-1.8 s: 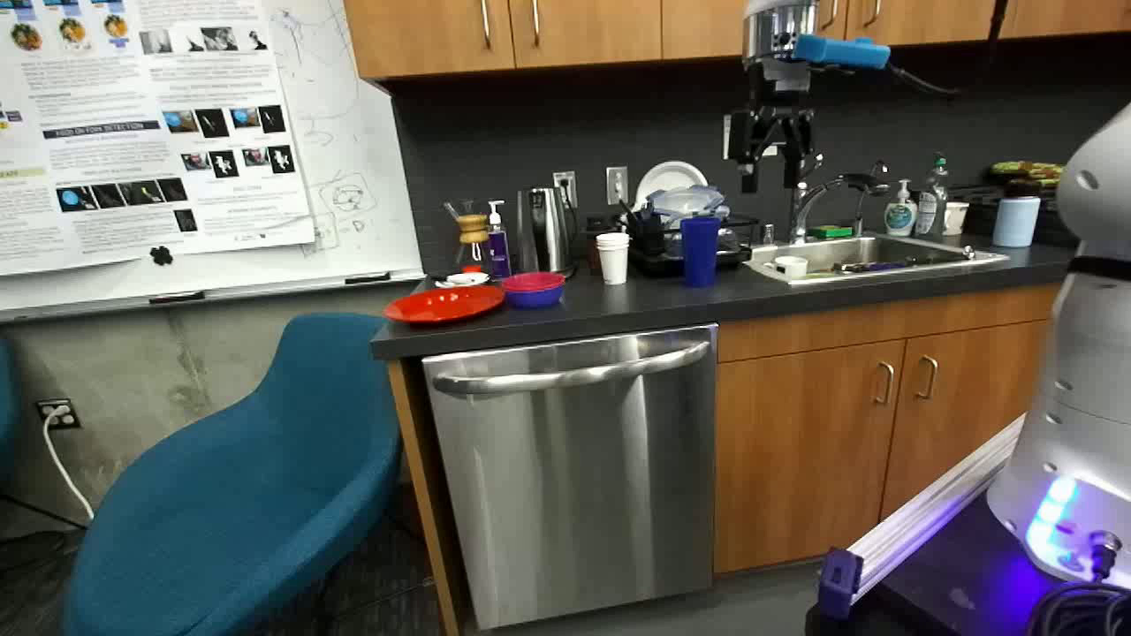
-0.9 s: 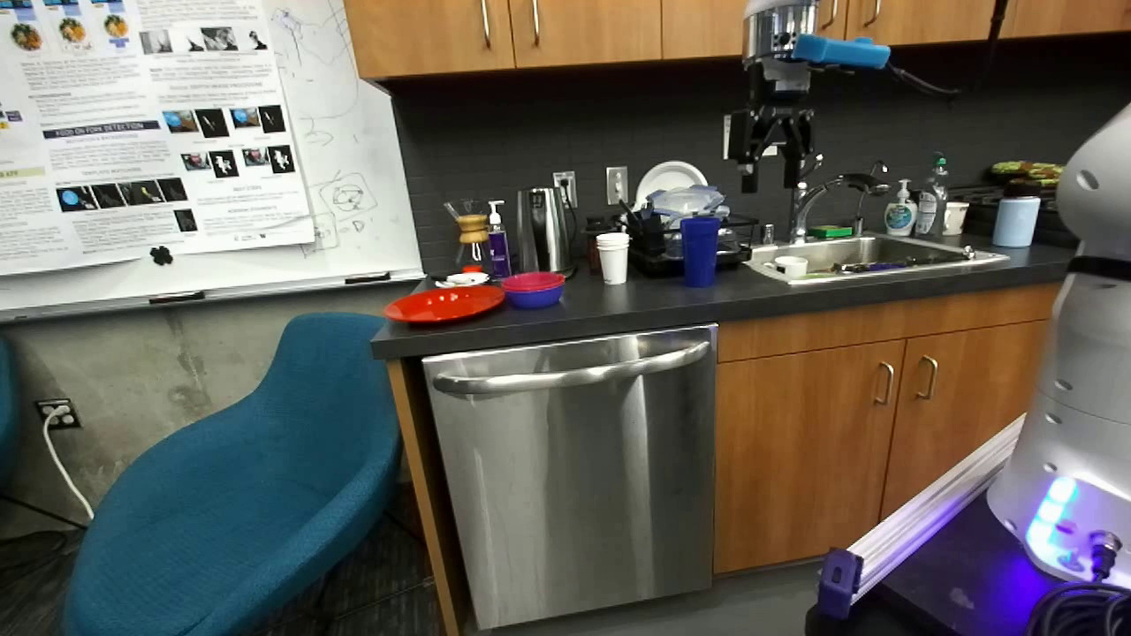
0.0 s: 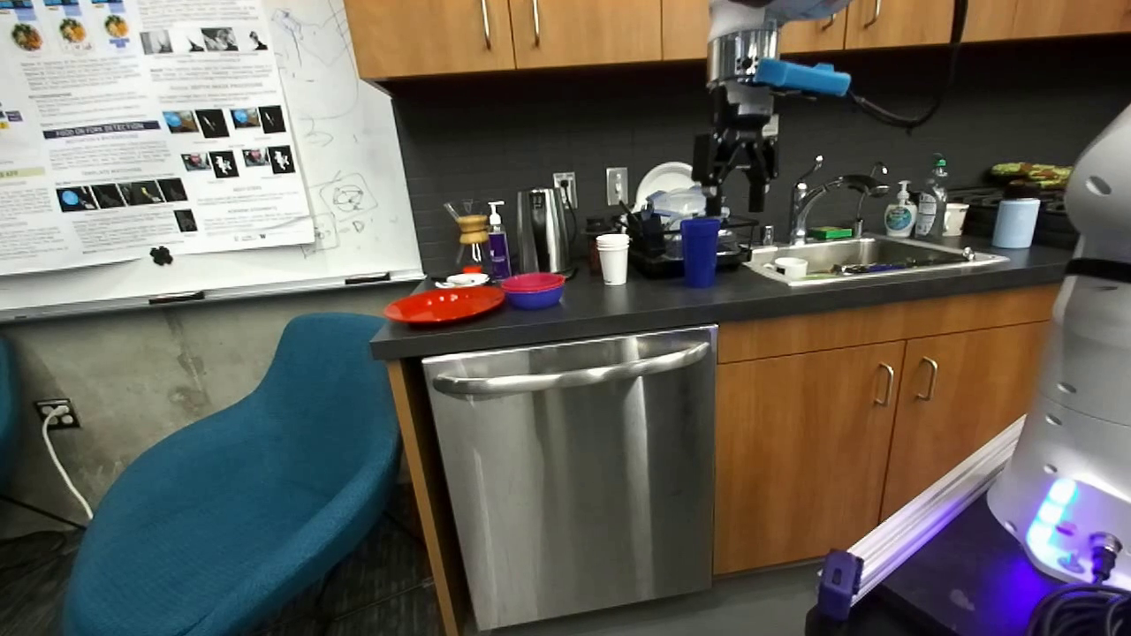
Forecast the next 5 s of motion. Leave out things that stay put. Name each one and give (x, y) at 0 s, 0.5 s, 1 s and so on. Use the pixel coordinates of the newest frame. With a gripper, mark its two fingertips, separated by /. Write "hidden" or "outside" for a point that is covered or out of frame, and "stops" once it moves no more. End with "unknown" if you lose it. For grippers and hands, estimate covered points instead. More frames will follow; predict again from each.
gripper: (752, 215)/(714, 219) (679, 270)/(640, 279) (631, 291)/(594, 306) (593, 304)/(557, 323) (578, 315)/(546, 335) (575, 323)/(556, 343) (580, 329)/(573, 346) (584, 341)/(579, 357) stops

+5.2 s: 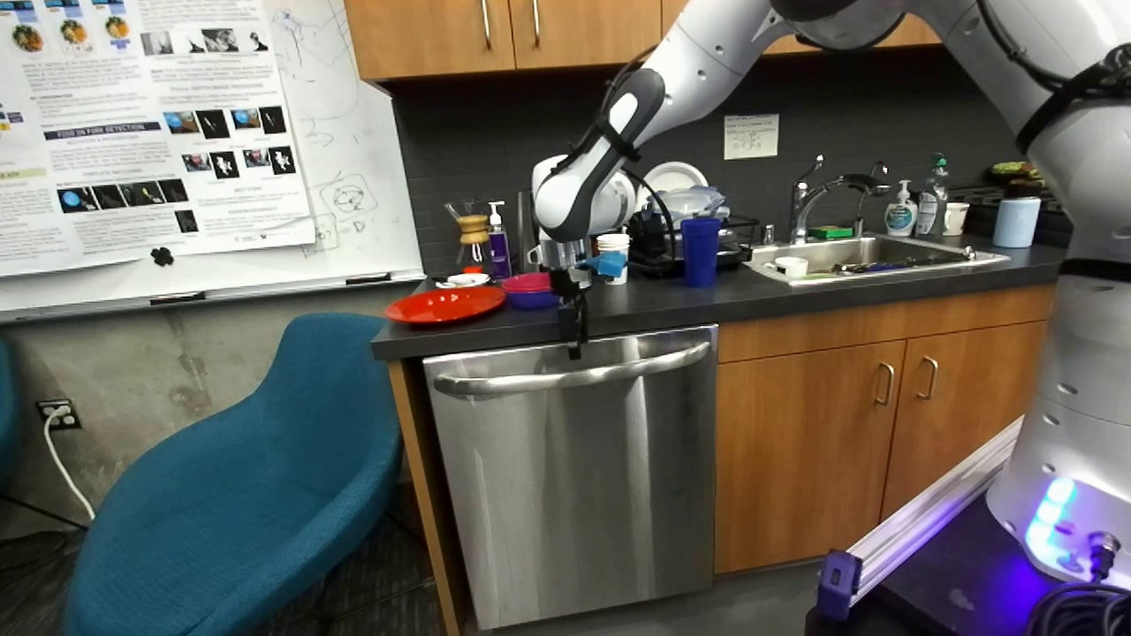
gripper: (583, 344)/(577, 359) (584, 348)/(577, 364) (571, 348)/(567, 369) (577, 346)/(576, 368) (583, 349)/(582, 372) (586, 359)/(584, 382) (586, 364)/(583, 387) (585, 368)/(583, 391) (585, 368)/(581, 391) stops

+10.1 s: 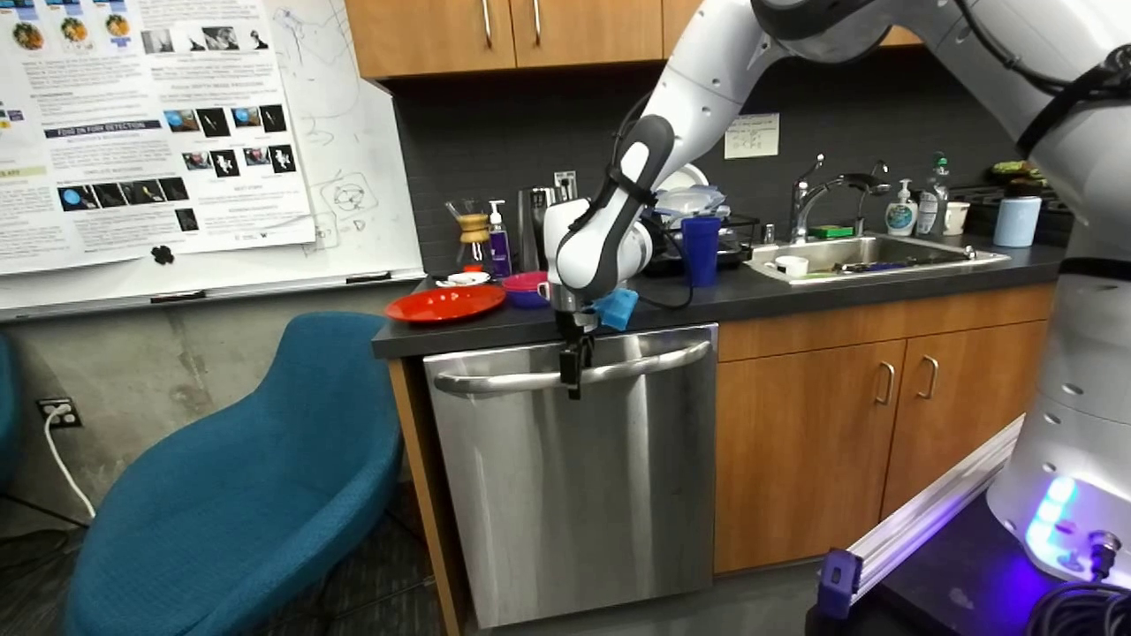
gripper: (587, 378)/(576, 400) (586, 379)/(574, 400) (587, 380)/(576, 404) (590, 391)/(592, 416) (590, 390)/(593, 416) (590, 390)/(593, 416) (584, 390)/(586, 416) (573, 395)/(572, 423) (571, 401)/(568, 430) (571, 410)/(567, 440) (572, 417)/(568, 447)

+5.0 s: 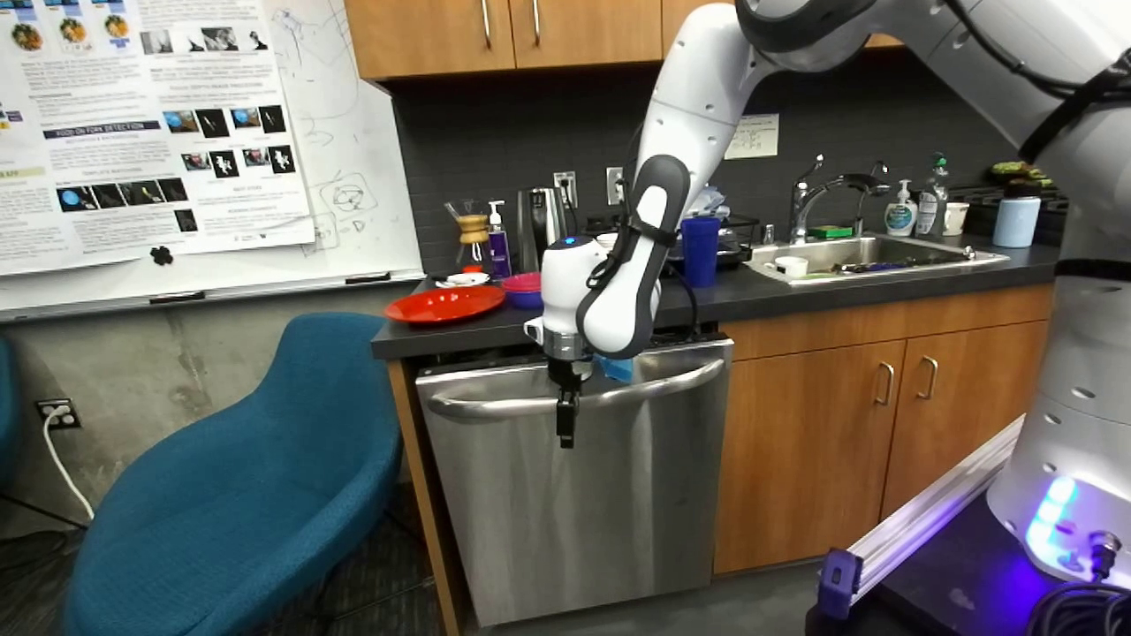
gripper: (572, 417)/(568, 447) (574, 422)/(570, 454) (576, 431)/(573, 464) (578, 439)/(576, 474) (577, 441)/(575, 477) (582, 430)/(575, 470) (607, 416)/(595, 459) (635, 409)/(621, 457) (651, 410)/(638, 462) (659, 382)/(643, 430) (642, 350)/(635, 397)

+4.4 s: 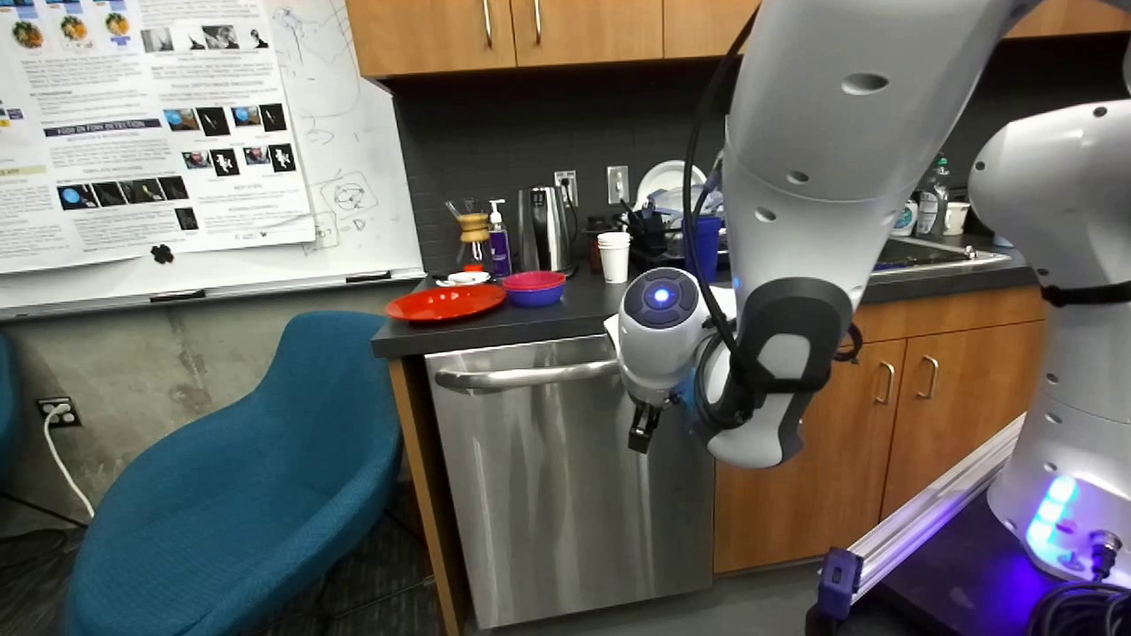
gripper: (657, 393)/(642, 442) (651, 353)/(640, 400) (604, 331)/(609, 374) (576, 339)/(588, 376) (583, 372)/(594, 405) (582, 370)/(592, 401) (578, 371)/(587, 403) (533, 347)/(530, 381) (519, 354)/(512, 387) (543, 363)/(534, 397) (555, 357)/(546, 391)

